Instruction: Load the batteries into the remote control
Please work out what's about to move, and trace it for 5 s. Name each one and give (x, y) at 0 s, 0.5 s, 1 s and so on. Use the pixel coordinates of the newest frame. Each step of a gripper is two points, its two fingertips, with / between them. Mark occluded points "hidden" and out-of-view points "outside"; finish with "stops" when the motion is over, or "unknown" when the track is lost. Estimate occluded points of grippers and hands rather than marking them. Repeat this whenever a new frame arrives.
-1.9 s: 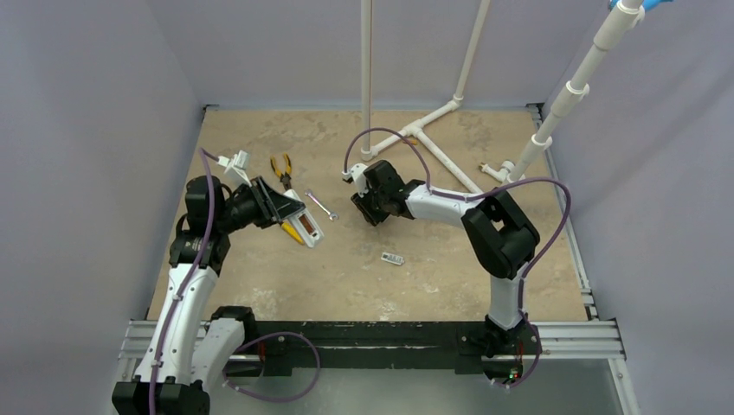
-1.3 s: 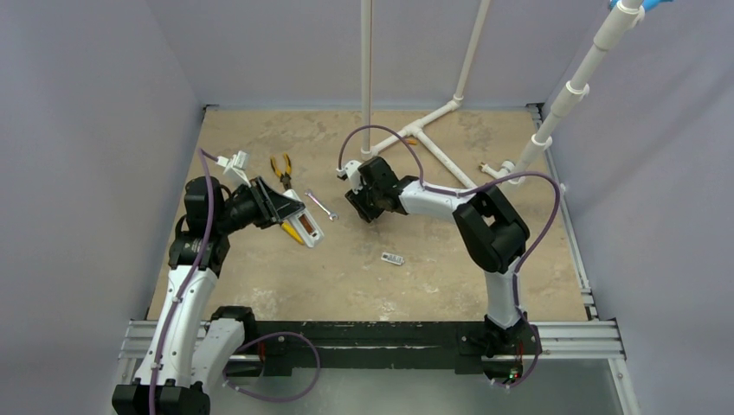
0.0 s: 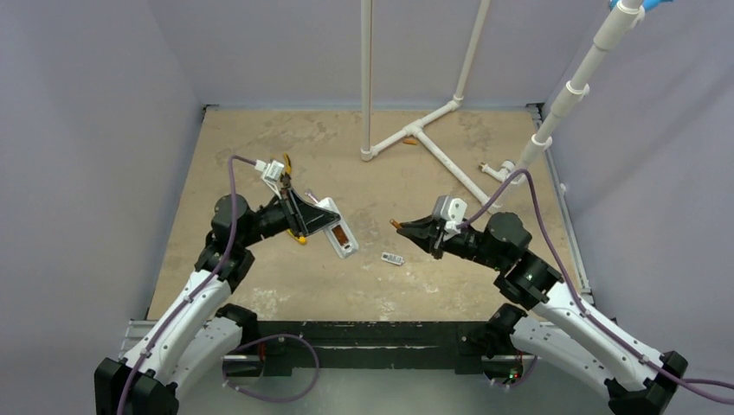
white remote control: (337, 227) (340, 229) (342, 230) (345, 230) (351, 220) (352, 220) (351, 220) (350, 220) (350, 220) (351, 221) (354, 229)
orange battery: (396, 224) (395, 223) (395, 223) (393, 218) (382, 200) (359, 214) (354, 217) (354, 217) (353, 220) (354, 223) (358, 234)
robot's left gripper: (336, 213)/(339, 214) (344, 212)/(345, 217) (342, 220)/(341, 227) (342, 213)/(342, 219) (348, 207)/(350, 206) (348, 207)/(350, 205) (348, 207)/(350, 204) (346, 207)/(348, 204) (346, 207)/(348, 204) (347, 209)/(349, 206) (351, 217)/(353, 214)
robot's right gripper: (397, 228)/(399, 225) (394, 248)/(394, 244) (393, 249)/(394, 246) (396, 222)/(397, 219) (382, 207)/(384, 204) (359, 219)/(360, 216) (354, 218)/(356, 216) (355, 220)/(356, 218) (354, 221)/(358, 216) (356, 221)/(361, 215) (358, 224)/(367, 211)

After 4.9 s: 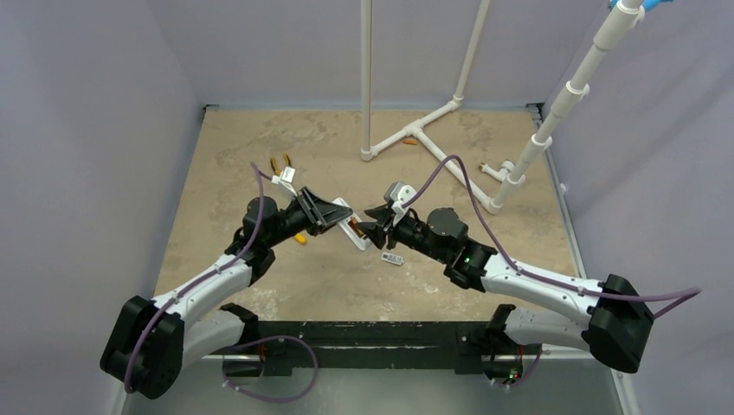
white remote control: (352, 224) (362, 247) (370, 268) stops
orange battery: (357, 228) (364, 251) (374, 274) stops
robot's left gripper: (349, 212)/(351, 210) (362, 234)/(365, 233) (376, 255)/(378, 255) stops
robot's right gripper: (356, 223)/(364, 212) (372, 236)/(380, 218) (379, 267)/(381, 251) (376, 282)/(375, 266) (375, 280)/(374, 265) (375, 277)/(374, 268) (375, 276)/(375, 270) stops

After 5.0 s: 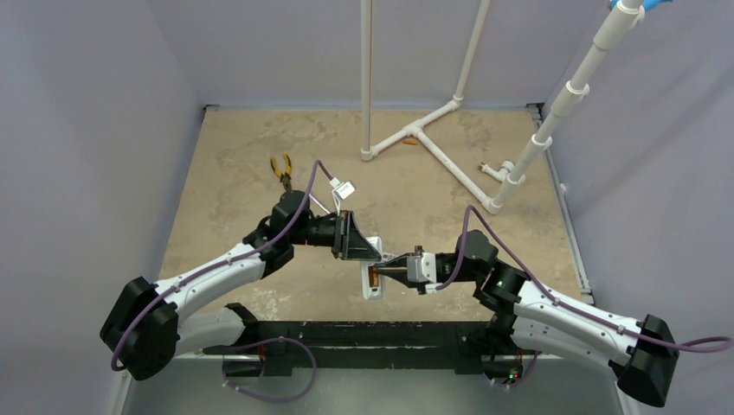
white remote control: (372, 268) (369, 262) (366, 256) (361, 245) (344, 243) stops
orange battery: (375, 277) (372, 270) (369, 263) (364, 252) (347, 249) stops
orange battery: (411, 142) (411, 142) (411, 142) (411, 142) (411, 142) (411, 142) (411, 142) (411, 143) (411, 143) (411, 144) (403, 159)
robot's left gripper: (379, 254)/(381, 255) (378, 249)/(380, 249) (378, 244)/(380, 245) (364, 232)/(367, 234) (344, 229)/(347, 229) stops
robot's right gripper: (373, 271)/(373, 268) (374, 274)/(374, 271) (387, 267)/(393, 247) (392, 216)/(413, 203) (411, 164)/(418, 164) (417, 146)/(418, 147) (415, 133)/(416, 134) (415, 137)/(416, 138) (414, 138)/(415, 138) (410, 139)/(411, 139) (415, 160)/(416, 160)

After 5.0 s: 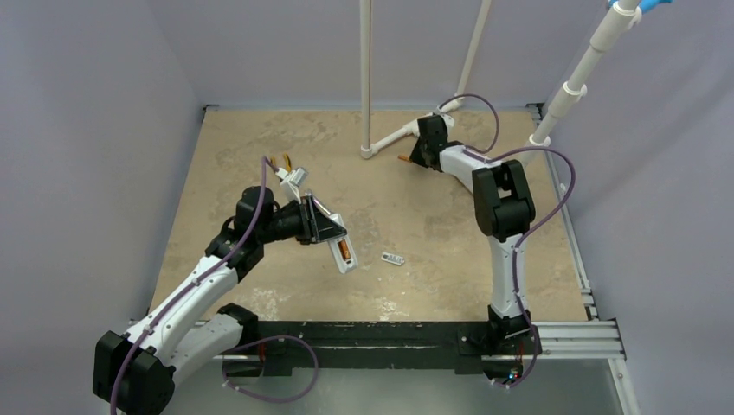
orange battery: (404, 158) (398, 171) (397, 173) hidden (393, 188) (397, 193) (399, 193) (397, 194) (398, 196) (399, 212) (399, 192)
robot's right gripper: (415, 159)/(416, 159) (408, 163)/(424, 164) (390, 163)/(403, 154) (387, 180)/(395, 173) (390, 182)/(398, 175) (385, 182)/(401, 179) (393, 182)/(412, 189) (386, 187)/(405, 193) (398, 191)/(402, 192) (396, 206)/(397, 206) (398, 194)/(399, 194)

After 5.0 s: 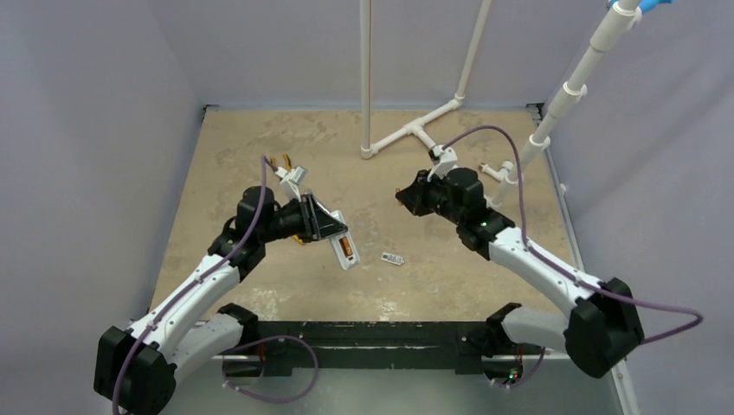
white remote control: (343, 240) (345, 235) (359, 242) (357, 246) (356, 250) (354, 247) (353, 243) (353, 241) (353, 240) (351, 241) (340, 249)
orange battery: (347, 245) (350, 242) (362, 249) (361, 254) (360, 260) (359, 256) (357, 252) (359, 249) (358, 248) (356, 249) (346, 256)
orange battery: (399, 191) (401, 196) (400, 220) (401, 224) (402, 229) (414, 227) (429, 232) (439, 253) (418, 250) (407, 240) (406, 240)
robot's left gripper: (343, 226)/(346, 226) (346, 221)/(349, 221) (361, 227)/(364, 229) (361, 228)/(362, 233) (359, 235)/(358, 243) (360, 231)/(361, 236) (356, 228)/(358, 233) (357, 225)/(360, 230) (356, 225)/(358, 229) (354, 225)/(356, 229) (344, 233)/(347, 237)
robot's right gripper: (398, 194)/(400, 193) (402, 196)/(403, 195) (401, 222)/(402, 220) (403, 242)/(404, 239) (403, 236)/(404, 233) (419, 205)/(420, 205) (431, 225)/(432, 226) (443, 256)/(444, 257) (417, 241)/(422, 247) (404, 220)/(427, 232) (401, 227)/(415, 204)

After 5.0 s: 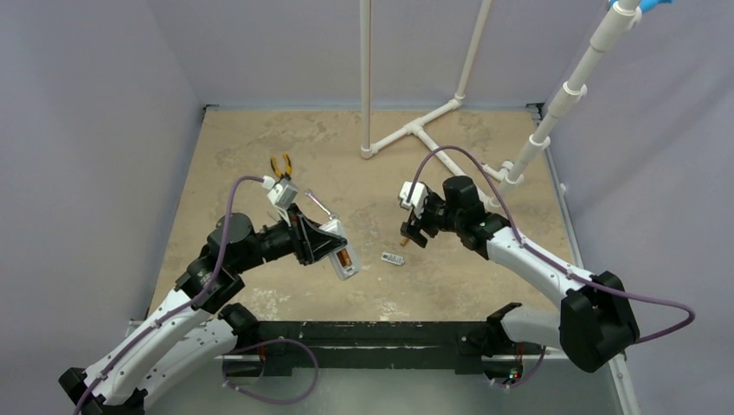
white remote control: (339, 250) (336, 250) (336, 248) (336, 248) (336, 248) (335, 248) (334, 249) (334, 250) (338, 249) (350, 241) (360, 235)
orange battery: (345, 257) (341, 257) (341, 255) (341, 255) (341, 255) (340, 255) (339, 255) (339, 256) (342, 254) (354, 247) (365, 241)
orange battery: (406, 240) (406, 240) (406, 240) (406, 240) (406, 241) (406, 241) (402, 234) (397, 226) (391, 219) stops
robot's left gripper: (343, 234)/(346, 238) (337, 235)/(341, 238) (337, 234)/(341, 237) (336, 234)/(340, 237) (335, 234)/(340, 236) (335, 234)/(339, 237) (334, 235)/(338, 238) (333, 236)/(337, 238) (338, 235)/(342, 238) (351, 224)/(355, 225) (361, 219)/(364, 220)
robot's right gripper: (402, 231)/(411, 206) (408, 235)/(401, 223) (413, 242)/(405, 228) (414, 243)/(406, 230) (412, 239)/(408, 232) (410, 241)/(405, 233) (409, 242)/(406, 238) (404, 242)/(403, 240) (386, 222)/(387, 220) (390, 222)/(392, 221) (391, 227)/(392, 226)

